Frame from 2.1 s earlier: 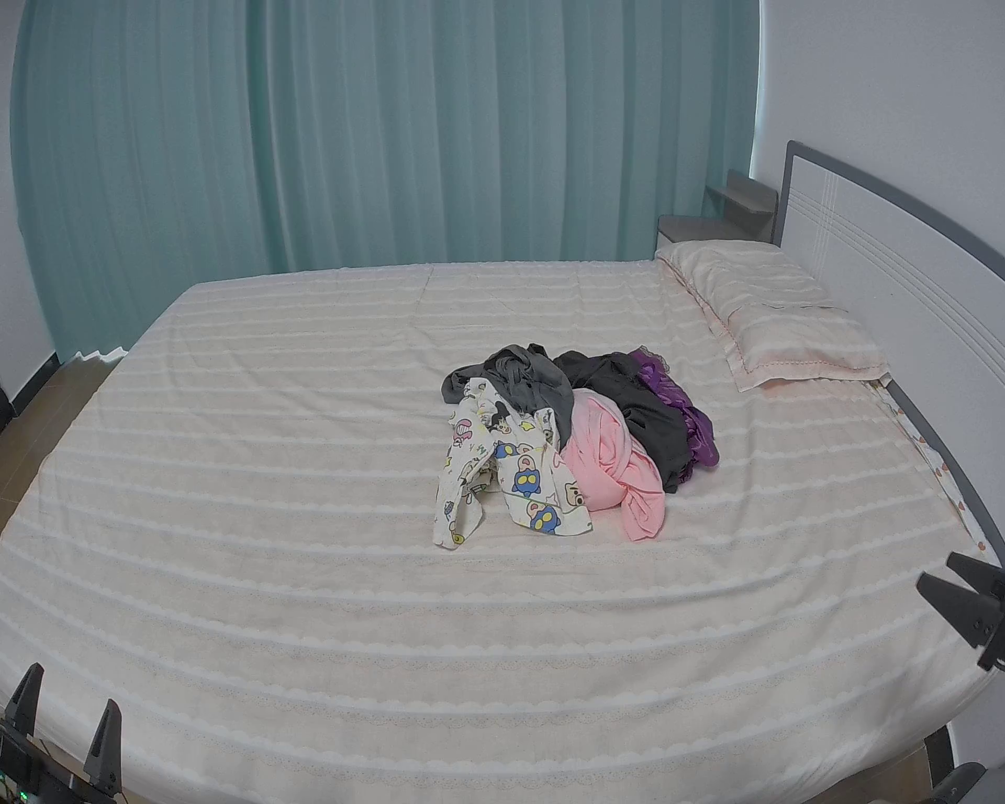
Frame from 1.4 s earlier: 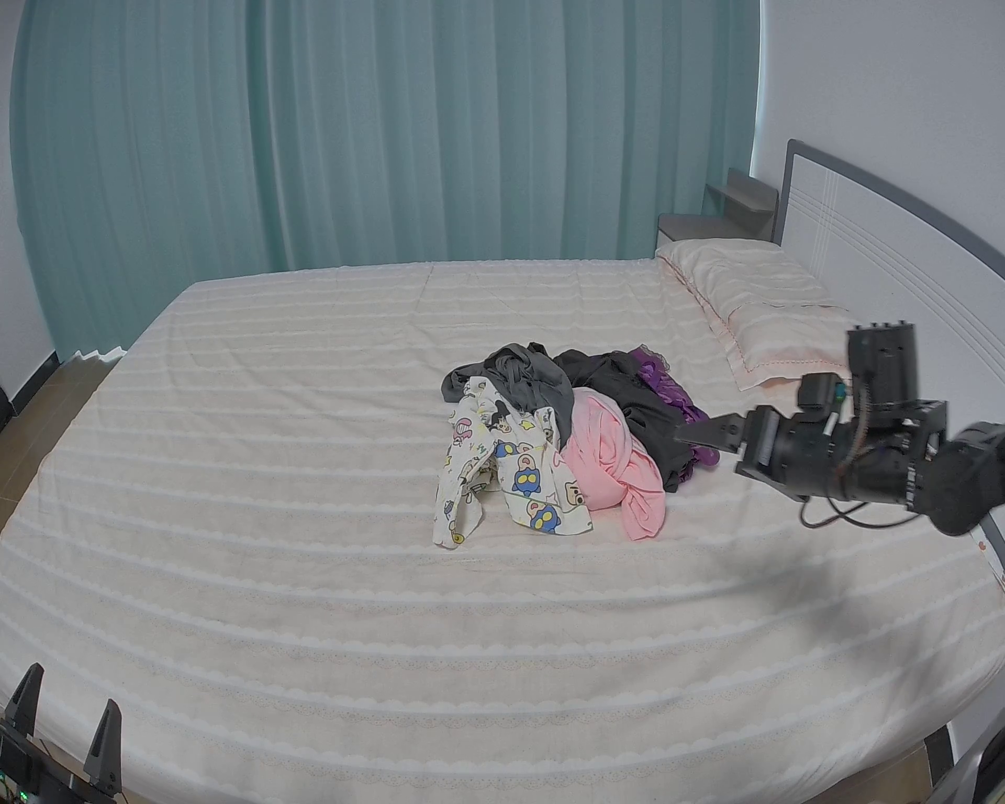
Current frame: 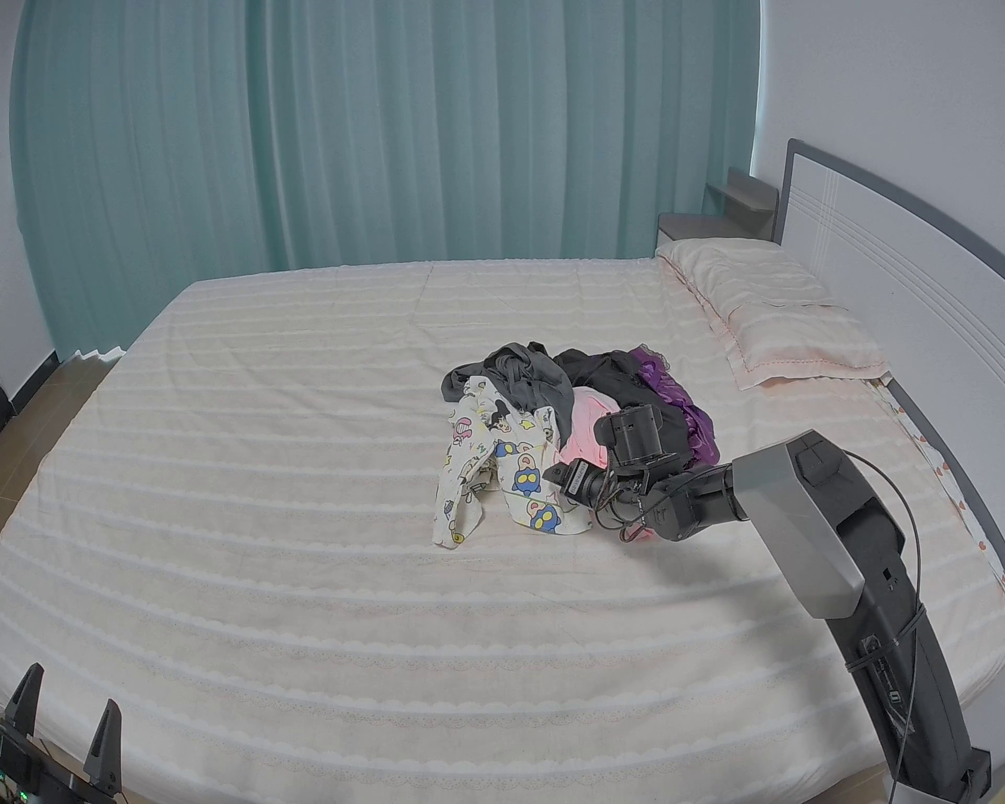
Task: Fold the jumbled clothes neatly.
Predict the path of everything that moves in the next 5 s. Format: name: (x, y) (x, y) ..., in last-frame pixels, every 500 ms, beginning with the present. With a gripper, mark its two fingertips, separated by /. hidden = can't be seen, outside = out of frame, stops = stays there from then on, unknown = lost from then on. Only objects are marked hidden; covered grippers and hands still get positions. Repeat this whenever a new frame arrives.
white cartoon-print pajama shirt: (506, 460) (501, 459) (500, 460) (503, 468) (508, 486) (522, 519) (531, 539) stops
robot's right gripper: (551, 475)/(604, 502) (571, 522)/(588, 530) (571, 505)/(575, 506) (583, 554)/(587, 555) (590, 605)/(595, 605) (621, 687)/(625, 686) (565, 679)/(631, 654) (549, 668)/(615, 645) (582, 663)/(649, 642) (547, 665)/(615, 658) (564, 668)/(585, 664)

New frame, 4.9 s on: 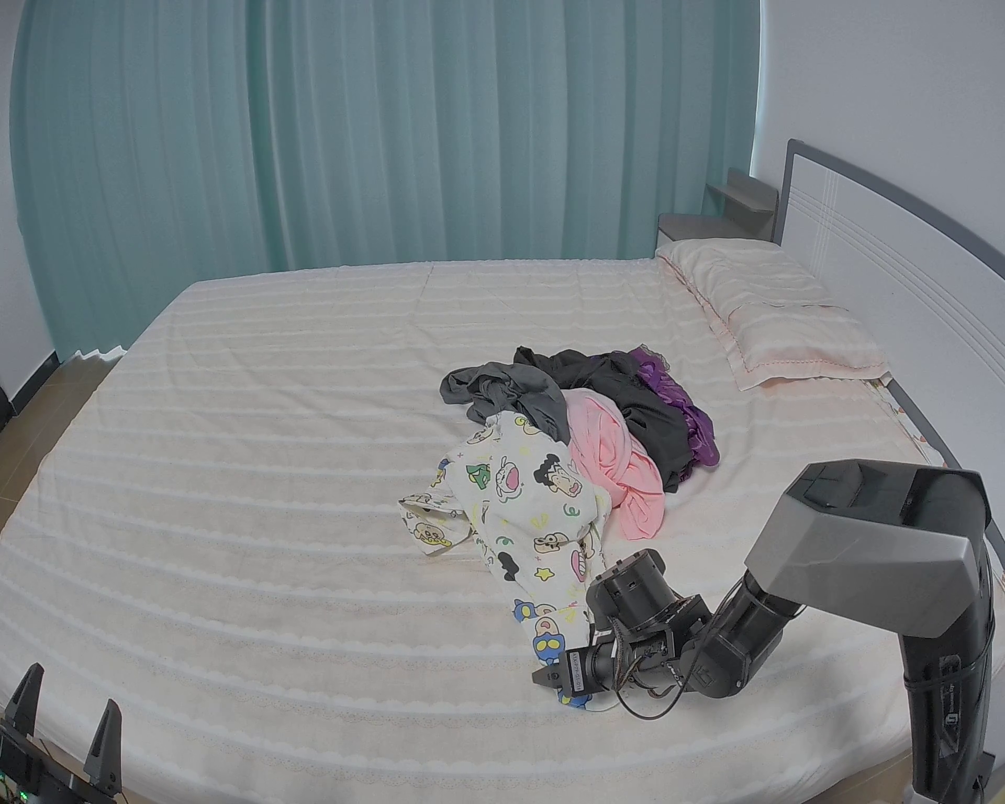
white cartoon-print pajama shirt: (531, 539) (529, 535) (534, 539) (549, 552) (561, 565) (562, 575) (561, 576) (562, 574) (565, 570) (569, 563) (571, 563)
robot's left gripper: (43, 668)/(113, 703) (43, 668)/(113, 703) (43, 668)/(114, 703) (43, 668)/(113, 703) (47, 668)/(120, 708) (46, 625)/(112, 676) (151, 568)/(224, 620) (277, 555)/(348, 603) (386, 557)/(446, 602) (433, 551)/(491, 594) (455, 561)/(479, 578)
robot's right gripper: (544, 672)/(594, 663) (574, 666)/(578, 665) (588, 637)/(591, 637) (631, 625)/(634, 624) (658, 614)/(660, 612) (657, 617)/(659, 615) (652, 608)/(654, 607) (658, 586)/(660, 585) (667, 550)/(669, 549) (679, 532)/(680, 532) (679, 530)/(681, 530)

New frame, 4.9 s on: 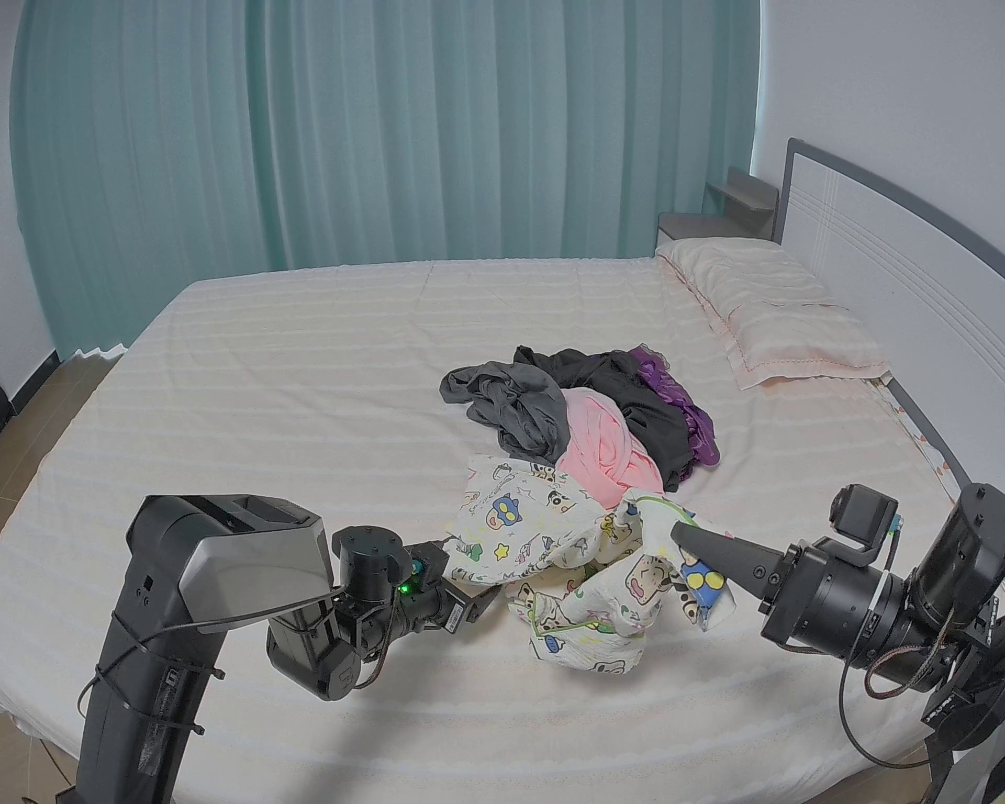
white cartoon-print pajama shirt: (570, 562) (574, 564) (581, 562) (592, 515) (581, 457) (569, 481) (576, 552) (575, 568) (573, 560) (570, 544) (567, 531)
dark gray garment: (513, 410) (513, 410) (513, 410) (515, 413) hidden (517, 416) (517, 418) (517, 418) (518, 407) (518, 395) (520, 385)
robot's left gripper: (444, 550)/(490, 583) (462, 580)/(465, 582) (441, 579)/(444, 580) (402, 483)/(406, 483) (386, 322)/(390, 320) (394, 372)/(398, 370) (437, 513)/(441, 511) (427, 519)/(430, 517) (413, 511)/(416, 509) (400, 506)/(403, 504) (393, 508)/(396, 506)
robot's right gripper: (679, 529)/(681, 529) (693, 523)/(695, 523) (714, 478)/(716, 479) (721, 356)/(723, 358) (734, 251)/(736, 253) (715, 356)/(717, 358) (682, 446)/(684, 448) (685, 450)/(687, 453) (687, 453)/(689, 455) (695, 441)/(697, 444) (697, 439)/(699, 441)

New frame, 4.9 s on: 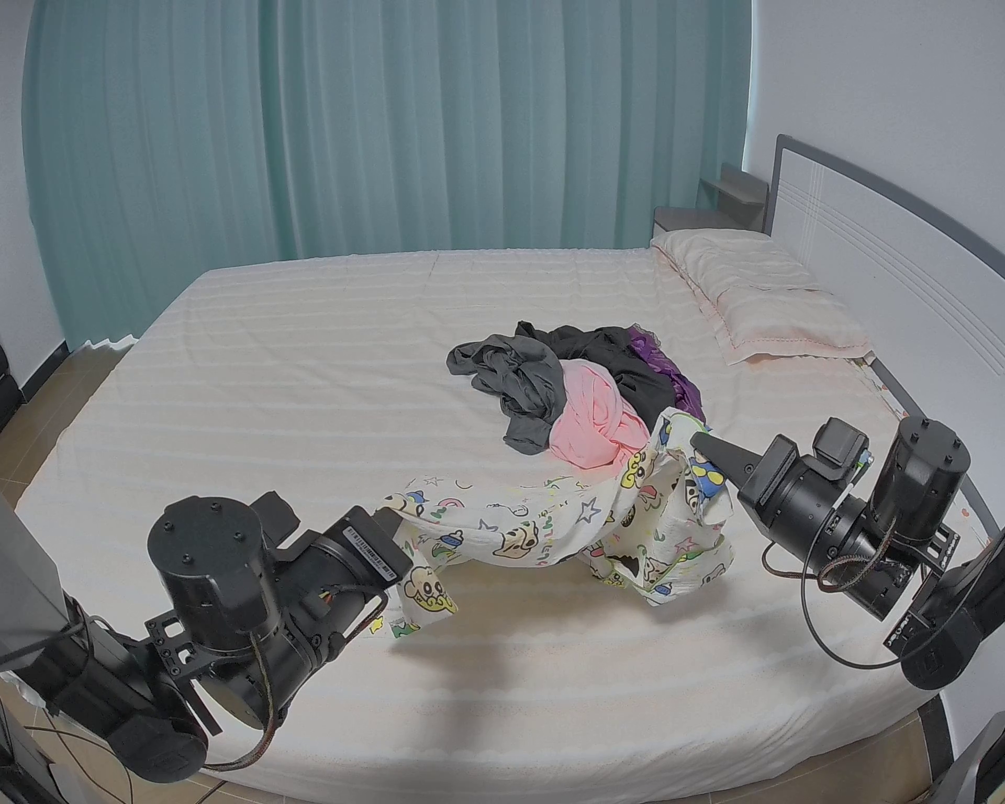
white cartoon-print pajama shirt: (567, 531) (568, 532) (573, 536) (581, 542) (588, 548) (595, 555) (598, 559) (598, 561) (600, 549) (602, 530) (595, 514)
dark gray garment: (518, 385) (527, 384) (556, 382) (604, 381) (653, 380) (702, 379) (745, 378) (783, 376) (800, 373) (805, 370) (796, 360)
robot's left gripper: (394, 507)/(397, 505) (389, 510)/(392, 508) (388, 508)/(391, 506) (387, 507)/(390, 505) (386, 505)/(389, 503) (385, 504)/(388, 502) (384, 503)/(387, 501) (382, 502)/(385, 500) (365, 483)/(368, 481) (341, 481)/(344, 479) (263, 437)/(266, 434)
robot's right gripper: (697, 439)/(699, 441) (696, 440)/(698, 443) (694, 445)/(696, 447) (693, 446)/(695, 449) (691, 446)/(693, 449) (690, 446)/(692, 449) (690, 446)/(692, 449) (690, 445)/(692, 448) (722, 421)/(724, 424) (763, 395)/(764, 398) (886, 335)/(884, 337)

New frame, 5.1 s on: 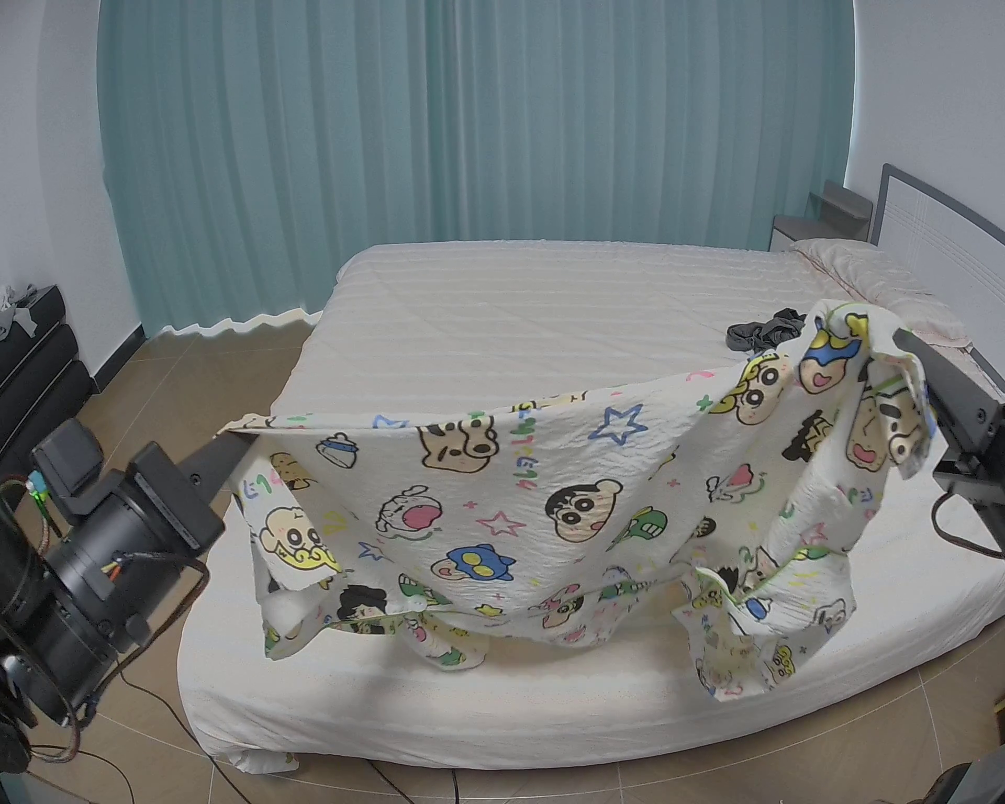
white cartoon-print pajama shirt: (594, 510) (572, 534) (556, 521) (550, 539) (547, 565) (545, 586) (544, 599) stops
dark gray garment: (793, 358) hidden hidden hidden hidden (820, 389) stops
robot's left gripper: (241, 425)/(244, 423) (172, 379)/(174, 376) (263, 366)/(266, 363) (328, 357)/(331, 355) (366, 393)/(369, 391) (380, 434)/(383, 432) (339, 463)/(393, 431) (311, 477)/(361, 439) (313, 519)/(359, 466) (347, 573)/(375, 501) (355, 596)/(380, 524)
robot's right gripper: (915, 335)/(912, 337) (964, 299)/(961, 302) (849, 296)/(849, 298) (778, 296)/(779, 298) (716, 335)/(717, 337) (682, 388)/(684, 390) (655, 397)/(695, 430) (702, 435)/(740, 470) (719, 505)/(755, 535) (721, 561)/(754, 582) (715, 566)/(746, 586)

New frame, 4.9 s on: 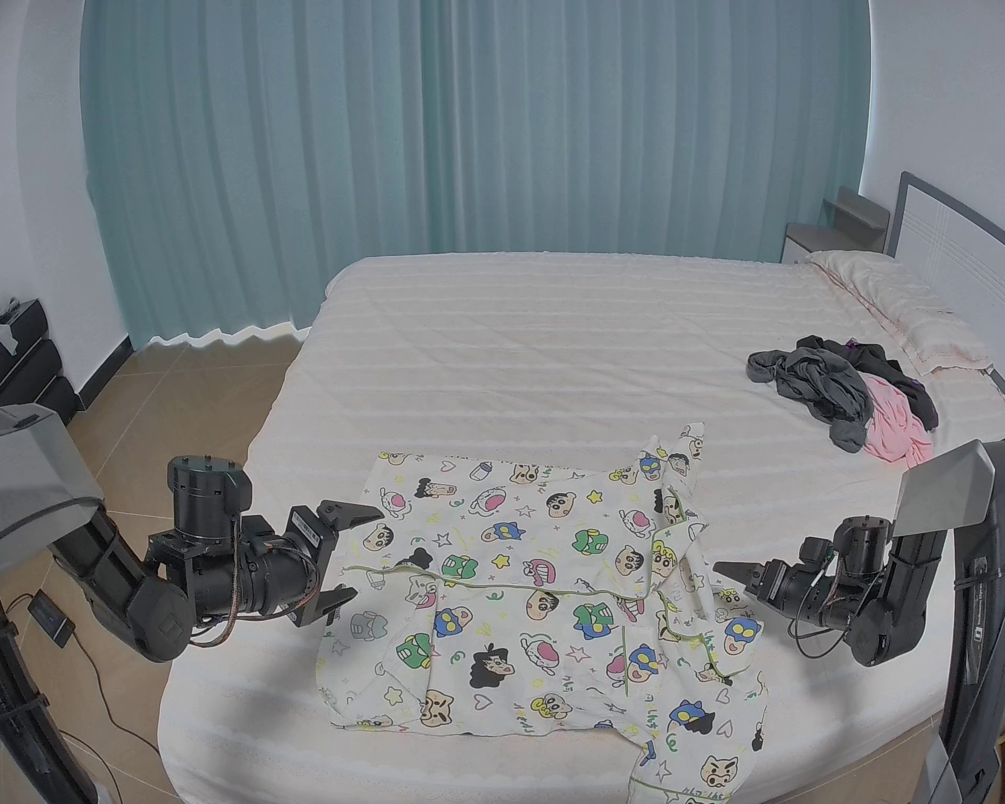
white cartoon-print pajama shirt: (542, 603) (542, 603) (542, 603) (543, 603) (551, 603) (559, 603) stops
robot's left gripper: (354, 593)/(380, 521) (355, 599)/(381, 528) (355, 600)/(381, 529) (354, 599)/(380, 529) (354, 600)/(380, 529) (354, 600)/(380, 530) (354, 601)/(380, 531) (354, 602)/(380, 532) (354, 602)/(380, 532) (354, 605)/(381, 536) (351, 610)/(381, 543)
robot's right gripper: (717, 565)/(748, 585) (704, 575)/(736, 594) (720, 583)/(721, 584) (743, 569)/(745, 570) (785, 551)/(786, 552) (805, 573)/(806, 574) (792, 542)/(819, 565) (766, 535)/(795, 553) (776, 550)/(779, 551) (813, 539)/(814, 540) (816, 535)/(817, 536)

